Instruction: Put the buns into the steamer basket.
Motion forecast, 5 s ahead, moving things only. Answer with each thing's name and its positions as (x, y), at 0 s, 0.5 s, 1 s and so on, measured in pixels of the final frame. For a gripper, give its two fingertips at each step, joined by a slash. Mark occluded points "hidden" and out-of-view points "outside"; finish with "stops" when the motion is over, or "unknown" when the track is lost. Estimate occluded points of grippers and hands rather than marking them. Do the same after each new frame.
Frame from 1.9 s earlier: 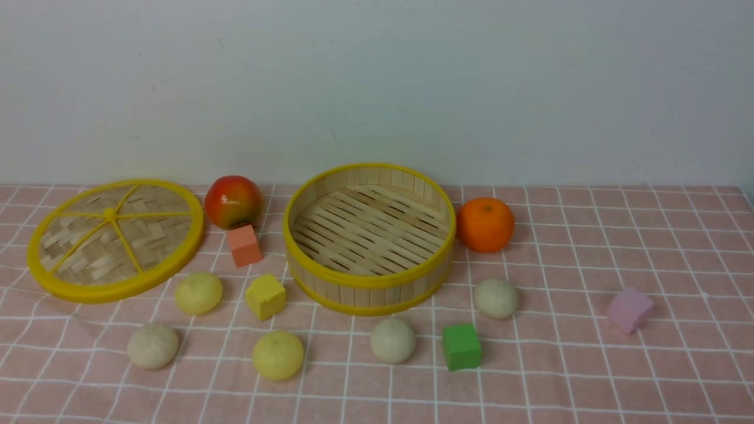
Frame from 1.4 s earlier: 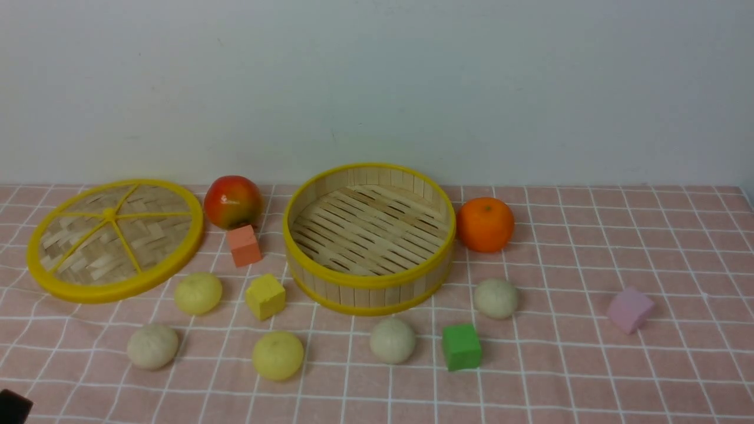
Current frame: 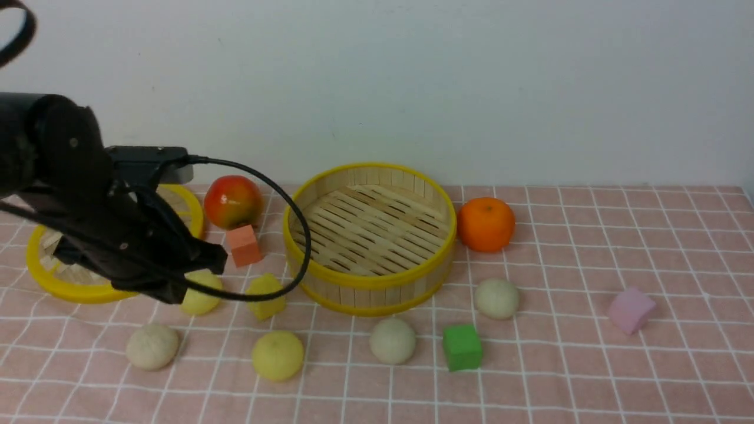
yellow bun: (199, 293) (199, 294) (199, 296) (199, 297) (219, 253) (298, 214) (321, 214) (324, 216) stops
robot's left gripper: (180, 294)/(180, 294) (194, 269)/(214, 271) (182, 269)/(207, 270) (190, 287)/(213, 288) (203, 262)/(204, 262) (318, 190)/(318, 190) (323, 208)/(325, 208) (275, 173)/(312, 181) (193, 312)/(193, 312) (122, 325)/(148, 323) (132, 325)/(160, 323)

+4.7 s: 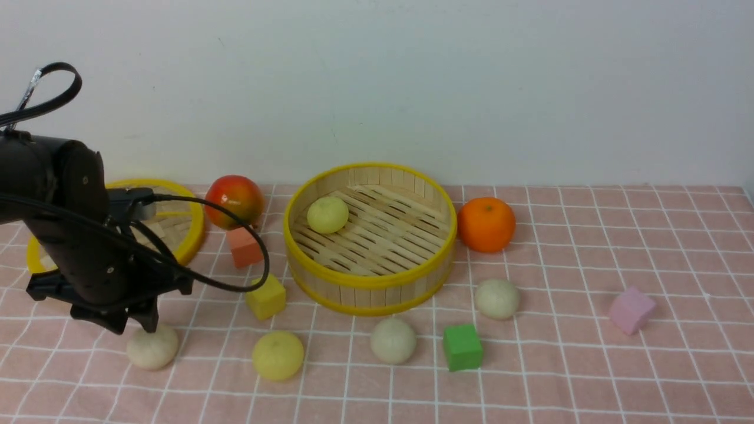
white bun: (153, 346) (153, 346) (153, 346) (286, 230) (343, 239) (334, 245) stops
robot's left gripper: (125, 323)/(154, 321) (132, 328)/(160, 325) (147, 332)/(156, 331) (277, 215)/(277, 214) (343, 229)/(344, 229) (325, 233)/(336, 235) (293, 199)/(318, 203) (266, 341)/(276, 343) (270, 344)/(298, 352) (267, 323)/(296, 331) (265, 340)/(290, 349)

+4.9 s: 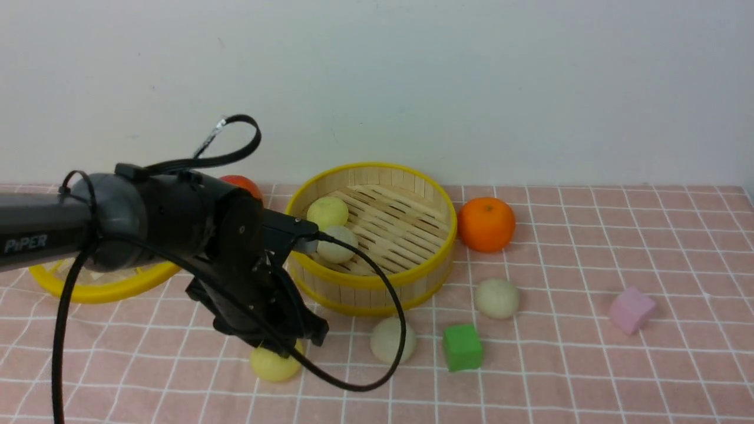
yellow bun: (277, 358) (309, 324) (341, 290) (373, 256) stops
robot's left gripper: (265, 337)/(292, 346) (275, 341)/(276, 341) (361, 230)/(361, 230) (377, 246)/(377, 246) (357, 244)/(390, 251) (319, 114)/(319, 114) (168, 255)/(168, 255) (113, 381)/(113, 381) (126, 413)/(126, 413) stops
robot's right gripper: outside outside outside outside outside outside outside outside (694, 356)/(695, 356) (465, 319)/(467, 318) (376, 332)/(403, 318)

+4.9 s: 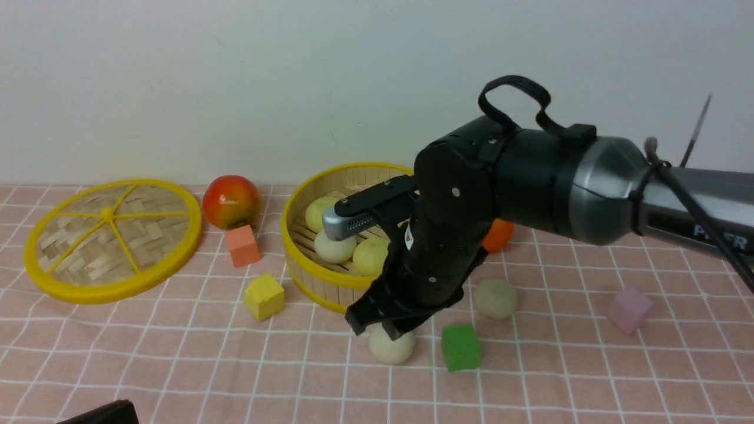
white bun: (392, 340) (392, 340) (392, 340) (394, 343) (410, 264) (416, 239) stops
robot's right gripper: (389, 333)/(410, 320) (377, 331)/(404, 316) (370, 333)/(396, 320) (380, 336)/(390, 331) (402, 206)/(405, 205) (414, 229)/(416, 228) (409, 238)/(428, 230) (495, 244)/(526, 231) (500, 268)/(523, 268) (481, 287)/(503, 287) (479, 288)/(500, 287)

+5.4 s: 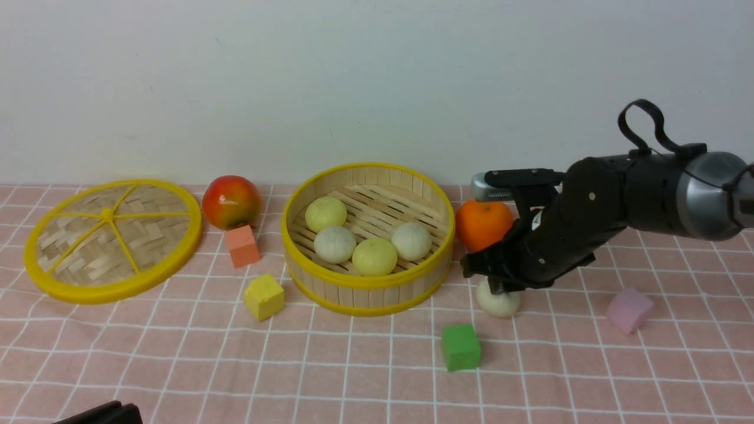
white bun: (498, 297) (450, 238) (389, 190) (389, 207) stops
robot's left gripper: (121, 417)/(135, 421) (120, 417)/(136, 421) (120, 417)/(136, 421) (120, 417)/(136, 421) (120, 417)/(136, 421) (120, 417)/(136, 421) (120, 417)/(136, 421) (119, 417)/(136, 421) (119, 417)/(136, 421) (118, 416)/(137, 421) outside/(10, 355)
robot's right gripper: (491, 287)/(499, 286) (454, 202)/(456, 202) (381, 182)/(382, 181) (386, 204)/(401, 198) (470, 127)/(502, 114) (612, 136)/(612, 136) (664, 201)/(665, 201) outside outside stops

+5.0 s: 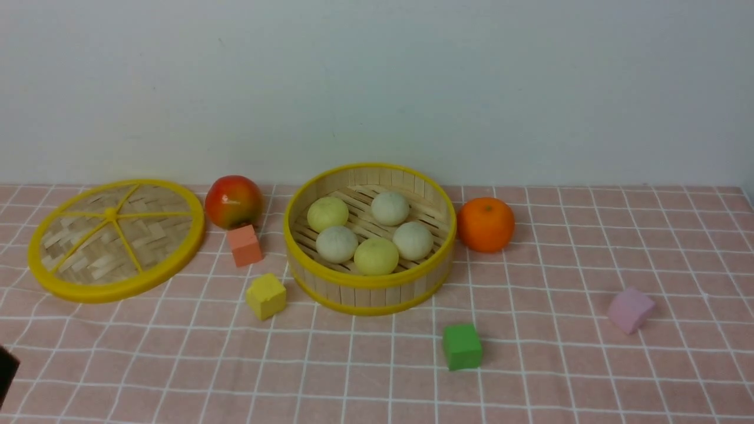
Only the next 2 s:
robot's left gripper: outside/(10, 355) outside stops

